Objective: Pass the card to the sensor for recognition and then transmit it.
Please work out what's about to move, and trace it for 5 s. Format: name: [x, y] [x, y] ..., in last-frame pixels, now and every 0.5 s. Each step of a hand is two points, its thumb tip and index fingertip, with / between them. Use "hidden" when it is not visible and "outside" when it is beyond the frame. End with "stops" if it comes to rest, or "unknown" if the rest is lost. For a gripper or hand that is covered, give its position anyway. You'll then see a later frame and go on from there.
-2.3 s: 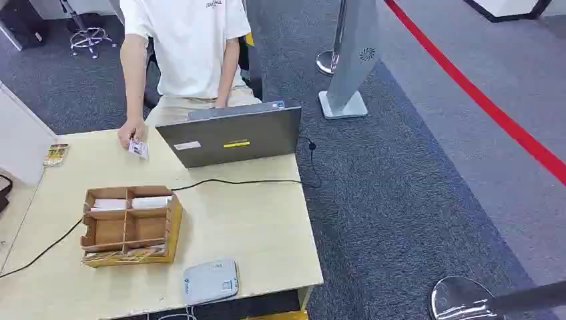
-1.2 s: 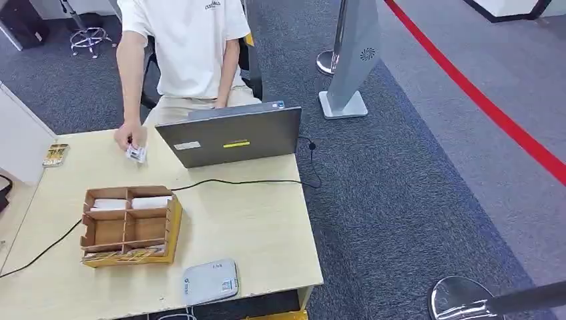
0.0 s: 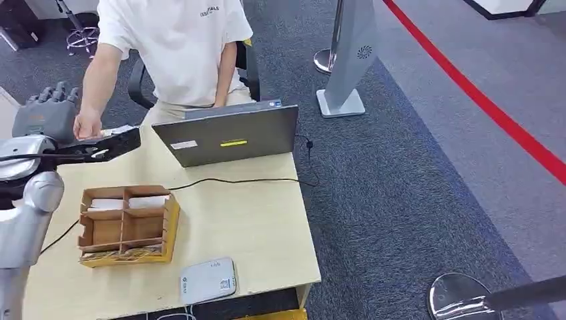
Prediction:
white ID card: [91, 139] hidden hidden [86, 129] hidden hidden hidden hidden [188, 267] [177, 252] [129, 198]
grey robot hand: [78, 126]/[75, 90] [76, 128]/[77, 103] [80, 130]/[80, 110] [85, 131]/[83, 114] [112, 163]/[110, 148] [145, 203]/[144, 189] [177, 242]/[177, 230] [187, 258]/[187, 247] [195, 269]/[196, 259] [183, 257]/[184, 246] [134, 203]/[133, 192]
human hand on the left: [85, 139]/[78, 138] [83, 145]/[76, 144] [91, 104]/[83, 105] [101, 50]/[92, 54] outside outside outside outside outside outside outside
human hand on the right: [214, 108]/[218, 114] [214, 108]/[218, 114] [203, 96]/[202, 105] [189, 82]/[183, 93] outside outside outside outside outside outside outside

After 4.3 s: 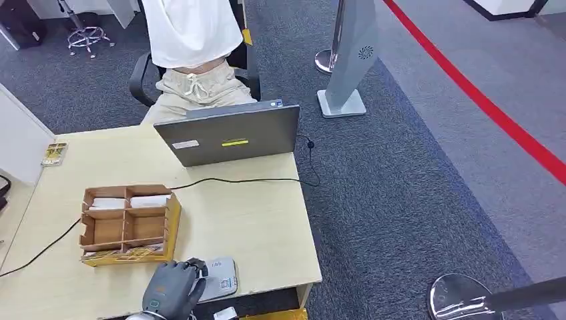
white ID card: [196, 273] [149, 219] [101, 165] [53, 111] [82, 121] [111, 131] [140, 141] stops
grey robot hand: [203, 278]/[204, 268] [154, 225]/[154, 214] [105, 171]/[103, 159] [56, 117]/[52, 105] [73, 126]/[65, 97] [89, 135]/[79, 89] [106, 144]/[92, 81] [145, 187]/[142, 132] [163, 210]/[167, 159] [166, 228]/[169, 176] [172, 271]/[170, 219]
human hand on the left: outside outside outside outside outside outside [141, 119]/[138, 125] [186, 115]/[180, 121] [198, 110]/[192, 118] [198, 109]/[193, 116] [199, 107]/[196, 114]
human hand on the right: outside outside outside outside outside outside [191, 71]/[194, 81] [209, 80]/[213, 90] [210, 82]/[212, 92] [208, 89]/[210, 98] [207, 103]/[212, 109]

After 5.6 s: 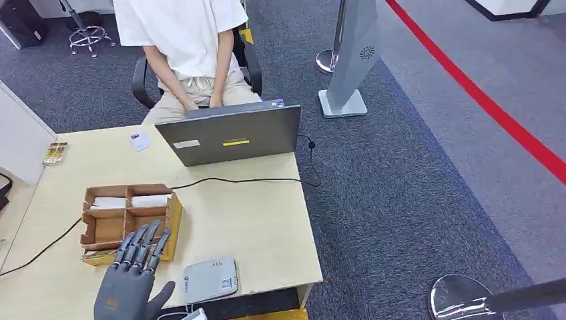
grey robot hand: [172, 283]/[168, 229] [160, 279]/[154, 227] [148, 275]/[139, 224] [136, 271]/[125, 222] [134, 274]/[123, 224] [132, 276]/[121, 227] [136, 273]/[126, 223] [138, 266]/[130, 229] [136, 260]/[129, 244] stops

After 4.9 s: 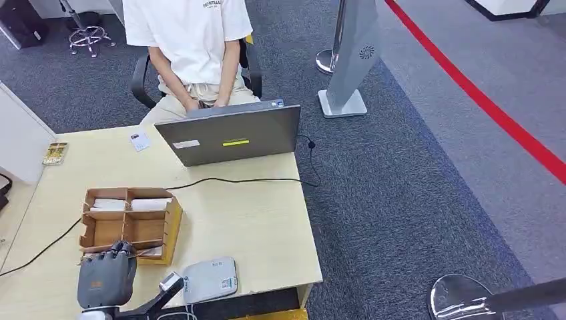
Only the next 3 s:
yellow card: [137, 255] [139, 252] [116, 202] [88, 140] [46, 80] [23, 68] [39, 82]
grey robot hand: [133, 257]/[129, 247] [133, 255]/[129, 244] [108, 206]/[105, 195] [76, 146]/[75, 135] [33, 91]/[32, 80] [10, 79]/[9, 67] [18, 89]/[7, 84]
human hand on the left: [200, 107]/[195, 115] [200, 107]/[195, 115] [175, 102]/[171, 112] [145, 95]/[140, 108] [65, 61]/[71, 91] [13, 53]/[13, 69] [31, 77]/[24, 80]

